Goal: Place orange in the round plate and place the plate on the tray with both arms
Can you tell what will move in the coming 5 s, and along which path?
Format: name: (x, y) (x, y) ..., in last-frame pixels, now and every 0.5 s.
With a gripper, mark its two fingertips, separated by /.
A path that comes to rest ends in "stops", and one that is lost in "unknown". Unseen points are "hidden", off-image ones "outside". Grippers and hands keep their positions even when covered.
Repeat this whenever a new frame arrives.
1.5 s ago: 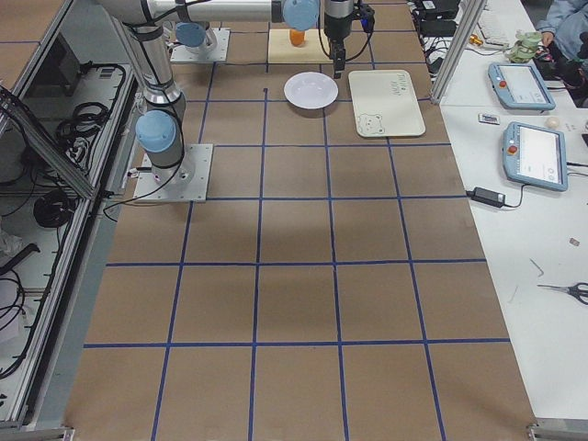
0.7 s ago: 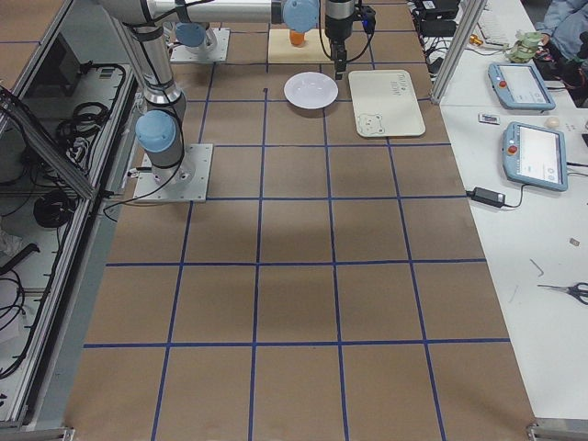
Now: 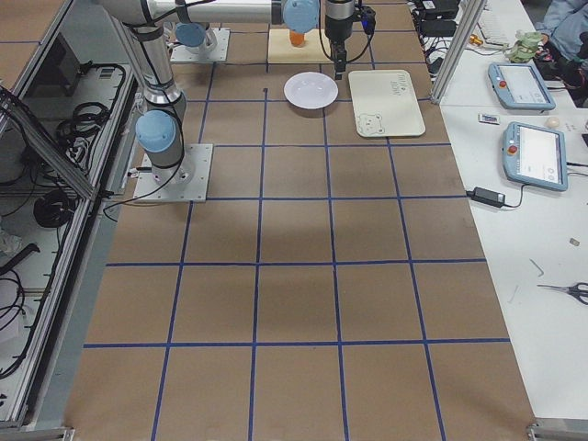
orange: (297, 38) (297, 38) (297, 38) (297, 38) (297, 38) (297, 38) (297, 38) (297, 38) (297, 38) (297, 38) (310, 39)
robot's left gripper: outside outside outside outside outside/(314, 1) (309, 1)/(313, 13) (302, 15)/(308, 25) (298, 22)/(304, 33) (296, 29)/(302, 39) (297, 30)/(303, 39) (314, 25)/(323, 32)

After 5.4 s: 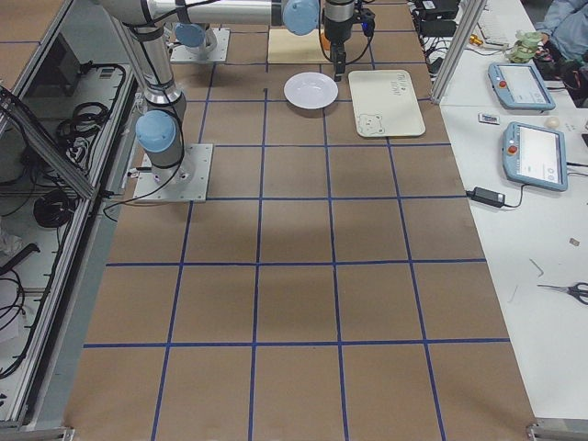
orange: (328, 41) (321, 60) (315, 79) hidden hidden hidden hidden hidden hidden hidden hidden
white round plate: (311, 90) (311, 90) (311, 90) (311, 90) (311, 90) (311, 90) (311, 90) (311, 90) (311, 90) (321, 84) (332, 78)
robot's left gripper: (326, 37)/(335, 43) (319, 63)/(328, 70) (312, 71)/(322, 80) (322, 53)/(333, 64) (337, 5)/(346, 18) outside/(346, 1) outside/(340, 3) outside outside stops
robot's right gripper: (334, 63)/(337, 81) (333, 63)/(337, 81) (332, 65)/(336, 83) (333, 65)/(336, 84) (327, 77)/(328, 99) (317, 92)/(315, 113) (314, 95)/(311, 114) (313, 97)/(309, 114) (312, 103)/(310, 111) (314, 102)/(313, 104) (325, 92)/(324, 93)

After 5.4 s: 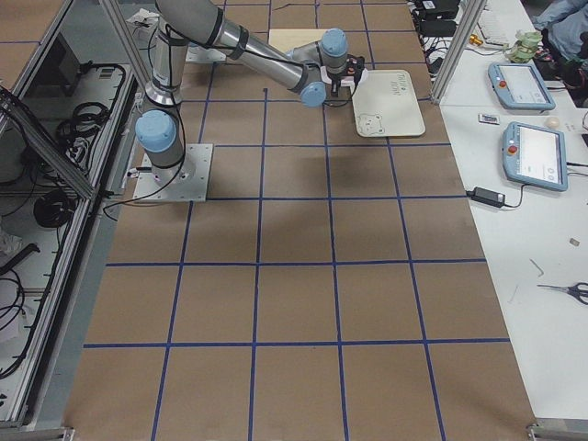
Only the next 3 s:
white round plate: (341, 73) (368, 87) (374, 90) stops
robot's right gripper: (348, 85)/(348, 86) (373, 96)/(372, 97) (374, 101)/(374, 103) (389, 97)/(386, 113) (388, 93)/(391, 111) (356, 56)/(362, 74) (333, 59)/(339, 76)

